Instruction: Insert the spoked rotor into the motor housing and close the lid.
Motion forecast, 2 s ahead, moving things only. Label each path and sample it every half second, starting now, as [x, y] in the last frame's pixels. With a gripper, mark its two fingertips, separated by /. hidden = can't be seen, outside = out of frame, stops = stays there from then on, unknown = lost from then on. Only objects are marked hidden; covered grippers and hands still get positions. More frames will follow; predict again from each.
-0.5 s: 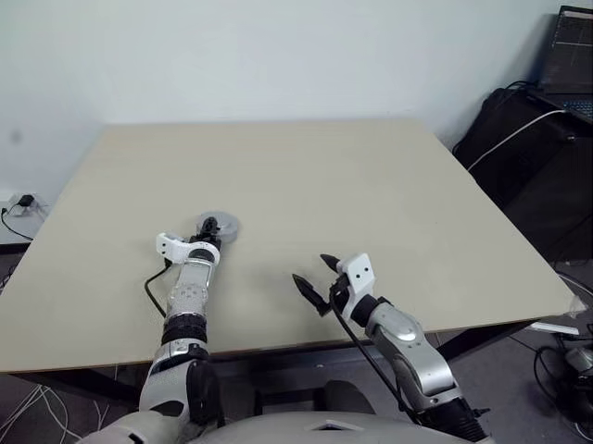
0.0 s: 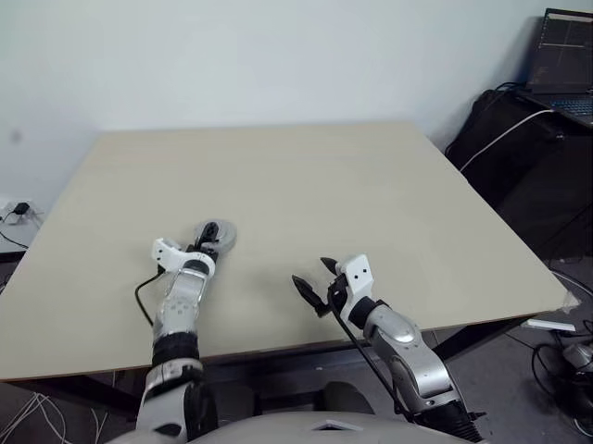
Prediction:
left gripper: [205, 238]/[213, 222] [170, 299]/[214, 287] [164, 283]/[209, 277] [167, 276]/[212, 272] [177, 274]/[220, 270]
right gripper: [292, 275]/[320, 257] [300, 265]/[330, 252] [330, 263]/[364, 254] [325, 265]/[359, 255] [321, 258]/[357, 248]

